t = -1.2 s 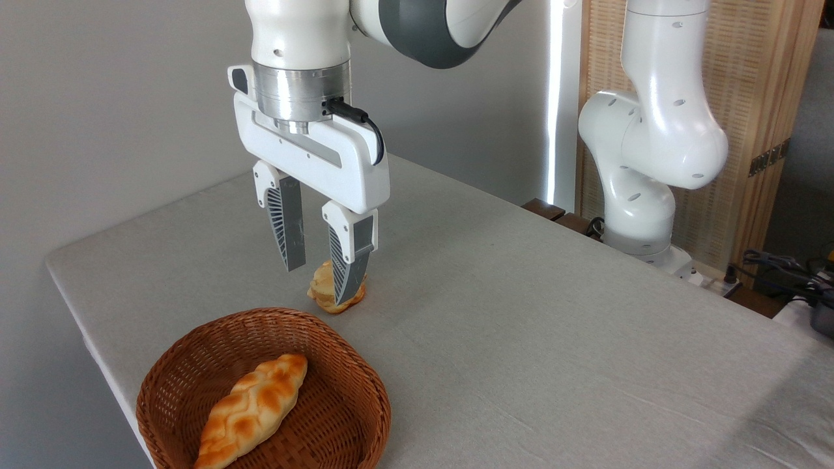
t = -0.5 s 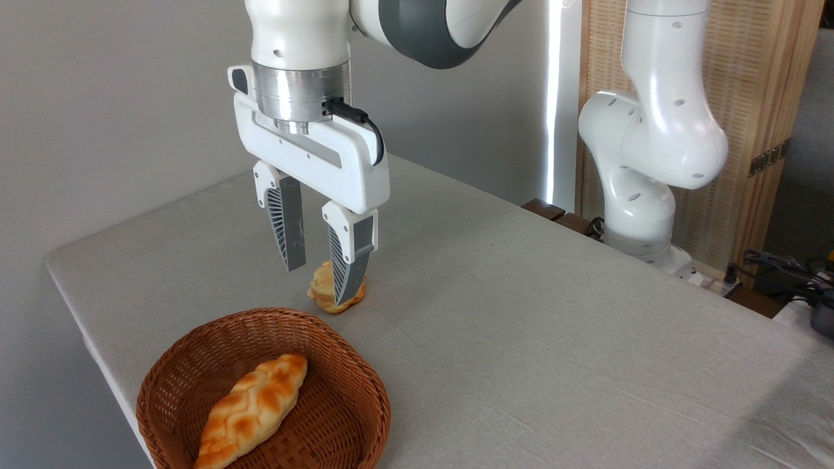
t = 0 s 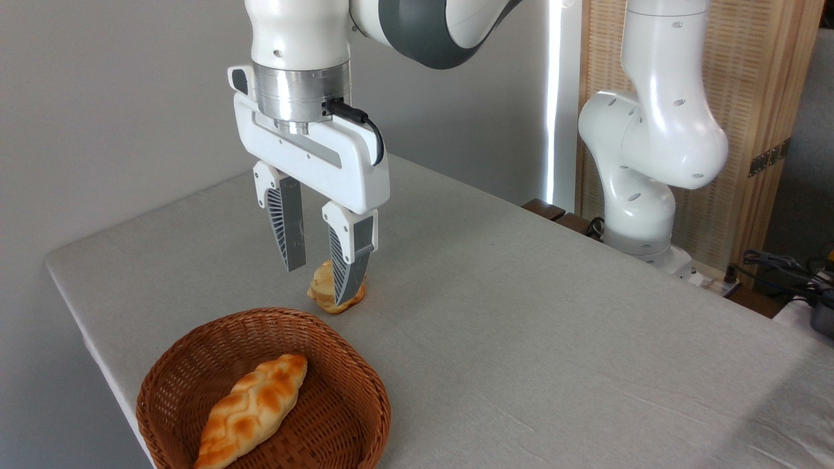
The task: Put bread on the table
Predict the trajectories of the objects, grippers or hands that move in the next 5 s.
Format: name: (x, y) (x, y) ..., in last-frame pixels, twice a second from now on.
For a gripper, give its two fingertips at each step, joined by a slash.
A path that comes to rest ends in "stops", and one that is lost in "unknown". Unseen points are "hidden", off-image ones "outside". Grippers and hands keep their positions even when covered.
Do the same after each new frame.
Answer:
braided bread loaf: (252, 412) (252, 412) (252, 412) (252, 412) (251, 412) (240, 404) (224, 392) (223, 394) (226, 387) (234, 358) (242, 329)
robot gripper: (294, 268)/(343, 302) (294, 269)/(343, 303) (290, 275)/(338, 310) (268, 304)/(316, 340) (256, 345)/(302, 381) (249, 375)/(293, 414) (234, 368)/(278, 411) (233, 370)/(268, 404) (239, 364)/(262, 385) (244, 335)/(267, 355) (249, 306)/(271, 325)

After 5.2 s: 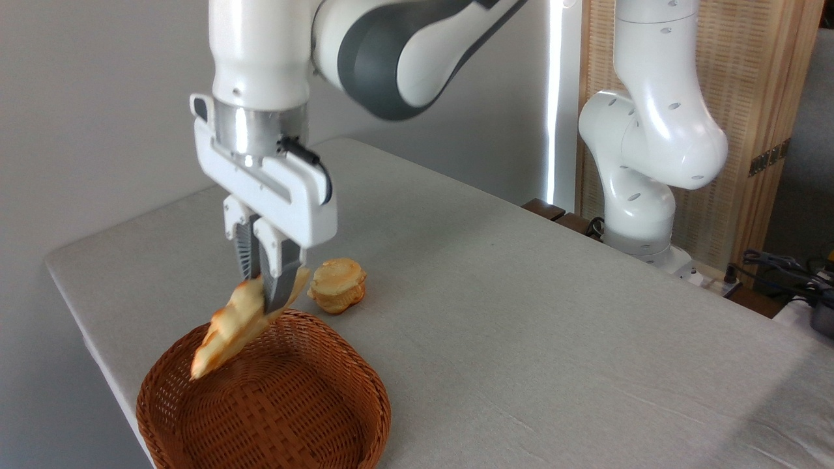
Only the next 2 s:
braided bread loaf: (245, 318) (335, 289) (379, 323) (388, 331) (388, 331)
robot gripper: (252, 294)/(272, 313) (338, 266)/(360, 284) (384, 286)/(406, 305) (385, 286)/(417, 313) (334, 276)/(372, 306)

